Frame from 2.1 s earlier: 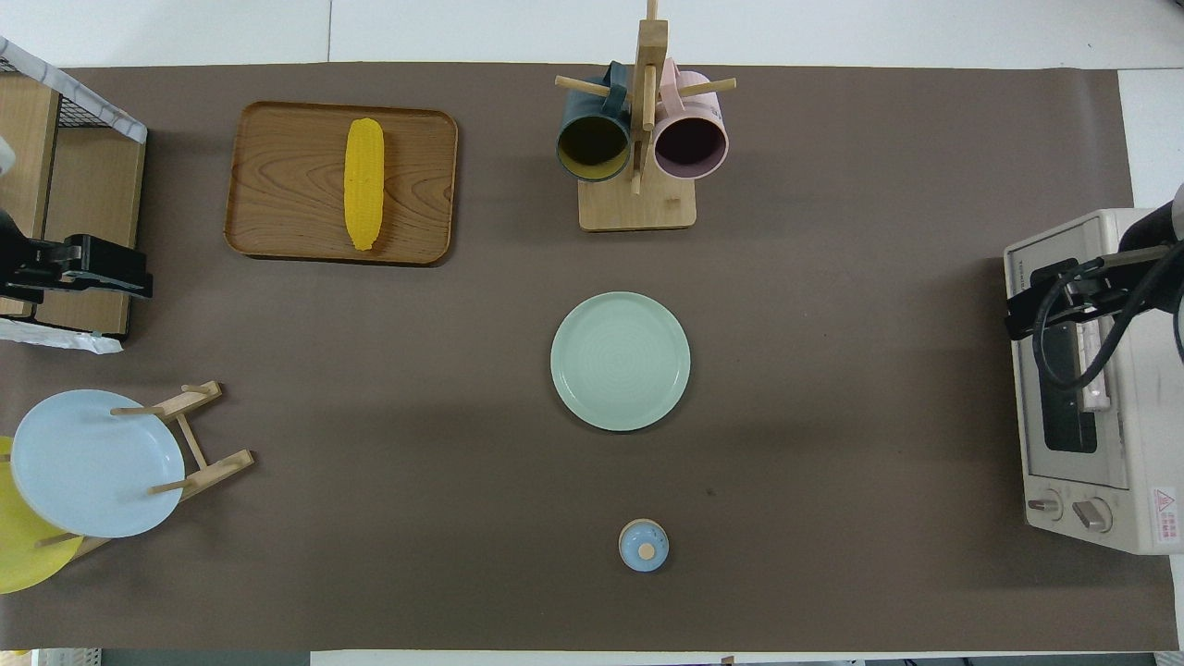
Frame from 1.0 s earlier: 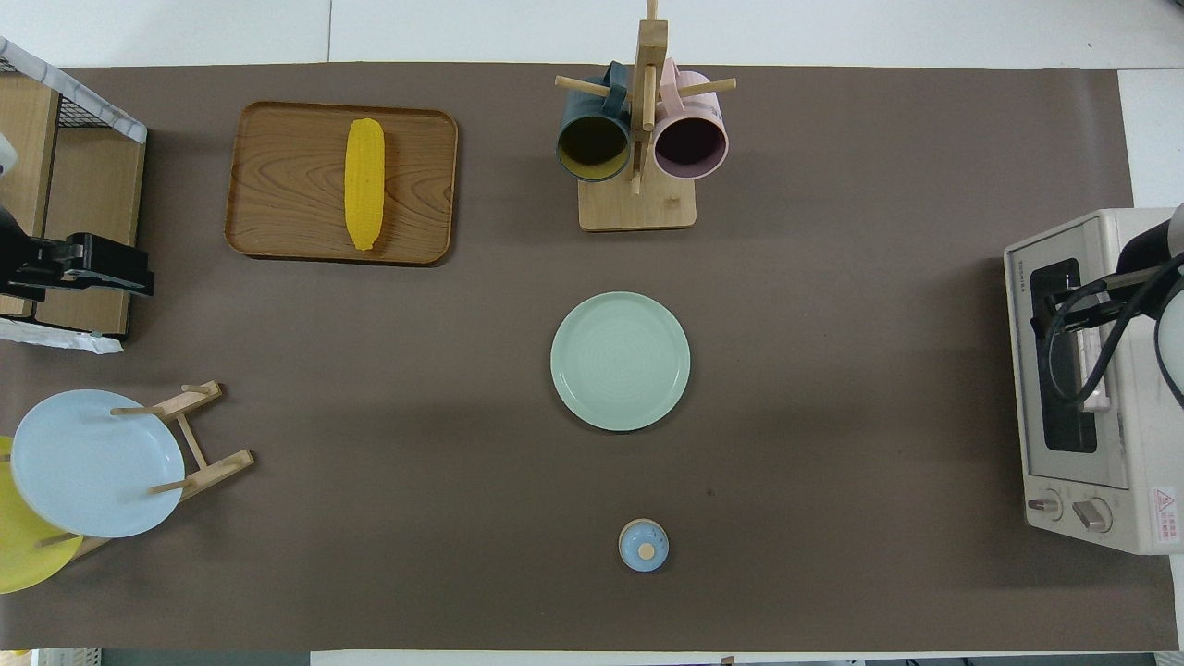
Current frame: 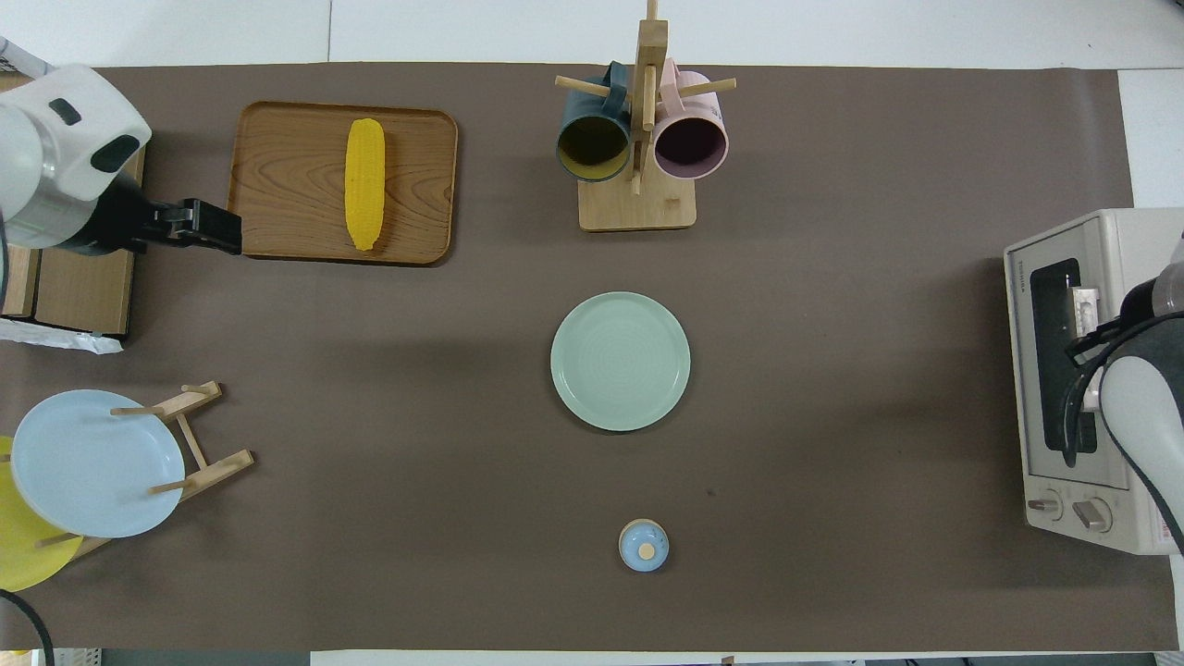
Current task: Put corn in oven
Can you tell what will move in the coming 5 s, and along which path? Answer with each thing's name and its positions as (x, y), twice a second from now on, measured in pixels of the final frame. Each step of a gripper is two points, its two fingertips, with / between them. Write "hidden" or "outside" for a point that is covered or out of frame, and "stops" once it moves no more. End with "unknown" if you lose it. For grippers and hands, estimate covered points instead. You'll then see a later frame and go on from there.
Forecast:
yellow corn cob: (364, 183) (364, 183) (364, 183) (364, 183) (364, 183) (363, 185) (364, 182) (365, 186) (395, 227) (490, 312) (577, 367)
oven door with glass window: (1067, 352) (1056, 352) (1045, 353) (1017, 355) (989, 357) (969, 361) (963, 363) stops
robot's left gripper: (233, 239)/(144, 240) (327, 211)/(255, 212) (381, 176)/(317, 176) (384, 166)/(322, 167) (390, 166)/(329, 166) (381, 168)/(342, 168) (382, 165)/(347, 165) (372, 156)/(334, 158) (421, 205)/(378, 208) (508, 280)/(464, 285) (595, 337)/(553, 341)
robot's right gripper: (1086, 345)/(1086, 345) (1096, 354)/(1095, 354) (1061, 355)/(1060, 355) (995, 355)/(994, 355) (936, 352)/(935, 353) (899, 353)/(898, 353) (892, 358)/(892, 359) (887, 364)/(886, 365) (839, 354)/(838, 355) (873, 322)/(841, 333) (901, 312)/(835, 335)

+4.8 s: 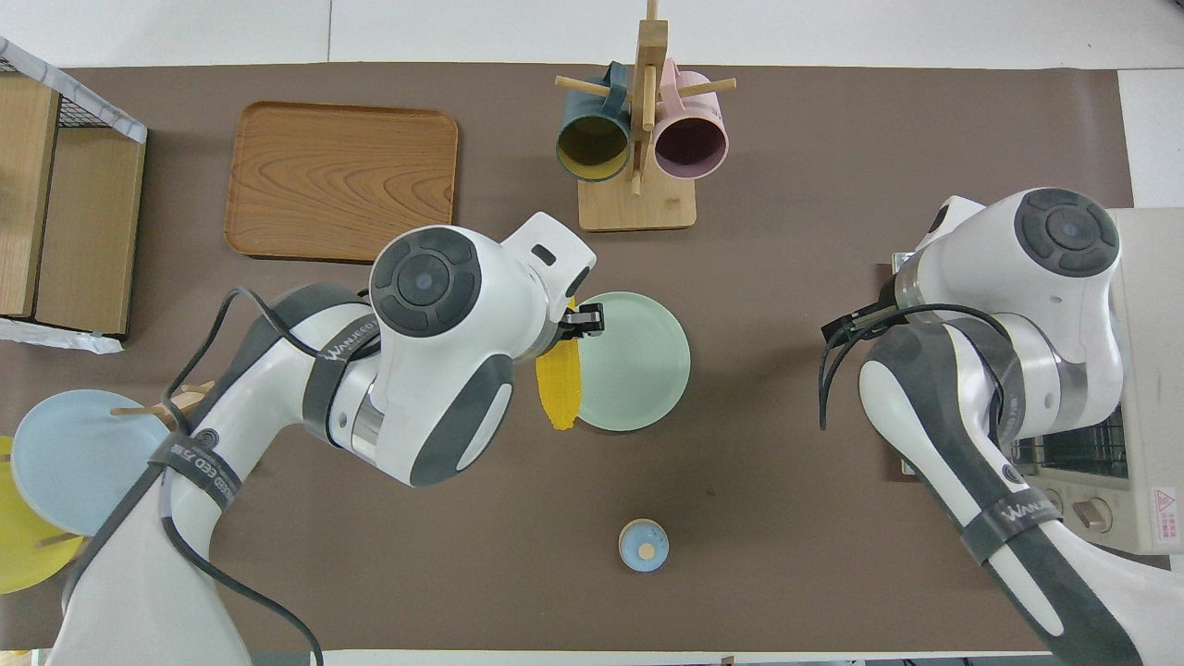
yellow corn cob: (559, 359) (609, 381) (620, 377) (618, 363) (618, 363) (619, 362) (631, 357) (643, 354) (667, 335) (720, 311) hidden
light green plate: (620, 361) (620, 361) (620, 361) (620, 361) (620, 361) (620, 361) (622, 359) (635, 356) (654, 341) (718, 315) (865, 318)
robot's left gripper: (576, 324)/(534, 328) (626, 350)/(586, 354) (634, 350)/(597, 353) (638, 344)/(575, 349) (527, 284)/(453, 292) (335, 223)/(257, 232) (199, 235)/(110, 242) (170, 284)/(74, 289) (175, 279)/(80, 284) stops
robot's right gripper: (901, 314)/(837, 335) (898, 313)/(832, 335) (898, 313)/(832, 335) (897, 320)/(832, 344) (849, 309)/(784, 329) (669, 322)/(594, 340) (599, 349)/(539, 364) (584, 367)/(565, 372) (594, 362)/(592, 363) (651, 342)/(649, 343) (779, 328)/(777, 329)

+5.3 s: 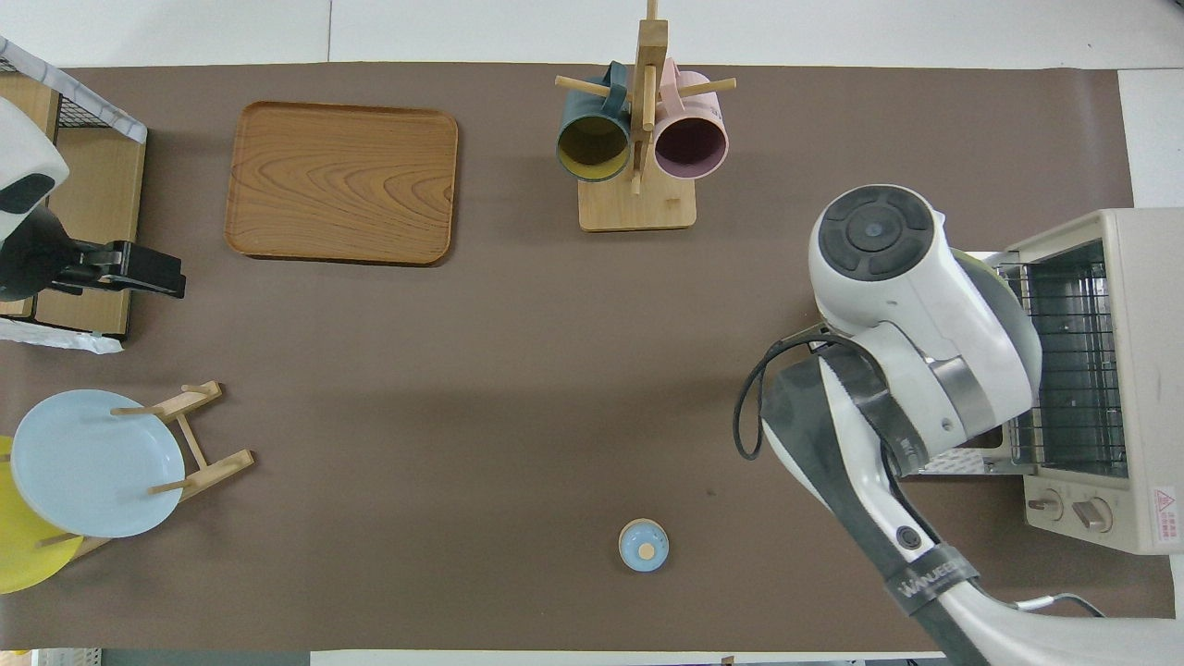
yellow corn cob: hidden hidden hidden hidden hidden hidden hidden (1054, 362) (1059, 359) (1072, 353) (1098, 350)
light green plate: (949, 320) hidden hidden (1062, 350) (1055, 352) (1056, 355) (1058, 357) (1058, 356) (1060, 354) (1070, 350) (1102, 348)
oven door with glass window: (958, 363) (958, 363) (958, 363) (958, 363) (958, 363) (958, 363) (958, 363) (958, 363) (961, 362) (970, 361) (1043, 354)
robot's right gripper: (870, 338)/(868, 339) (966, 353)/(964, 354) (1001, 364)/(999, 365) (1003, 375)/(1001, 376) (1013, 370)/(982, 379) (944, 365)/(931, 370) (875, 405)/(874, 405) (877, 419)/(876, 419) (890, 420)/(889, 420) (911, 414)/(910, 415) (1059, 387)/(1058, 388)

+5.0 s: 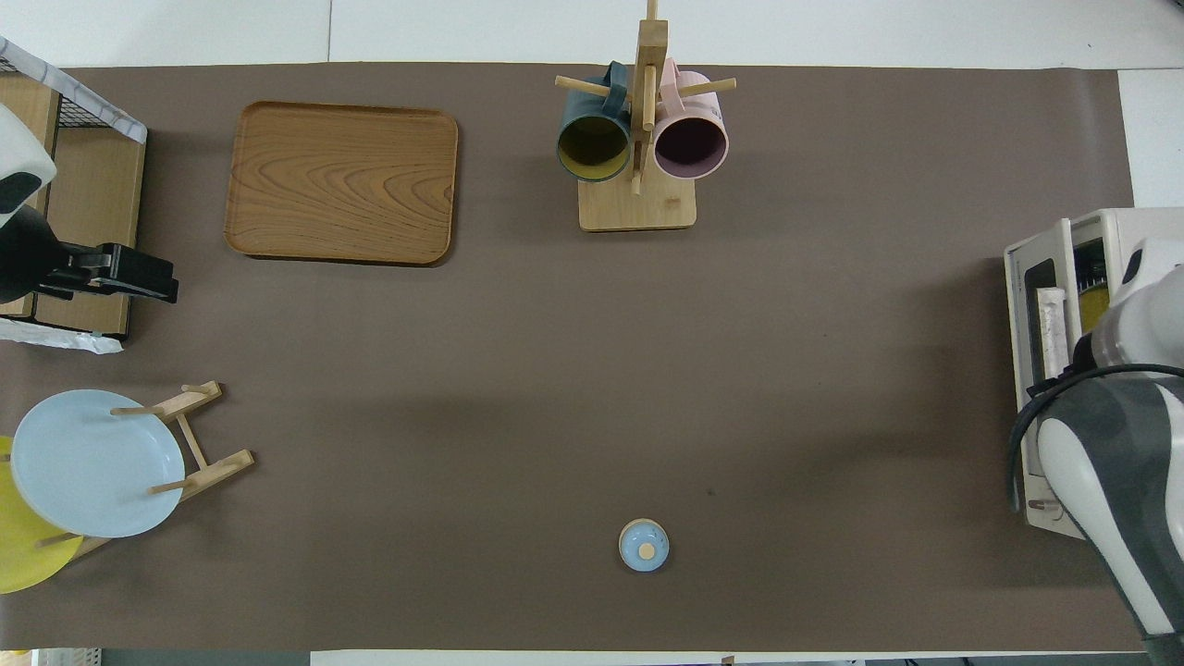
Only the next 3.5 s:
robot's right gripper: (1063, 387)/(1062, 388) (1092, 382)/(1089, 384) (1033, 356)/(1012, 367) (1035, 304)/(982, 323) (1064, 293)/(974, 316) (1074, 309)/(981, 328) (1082, 304)/(988, 322) (1094, 303)/(1000, 319)

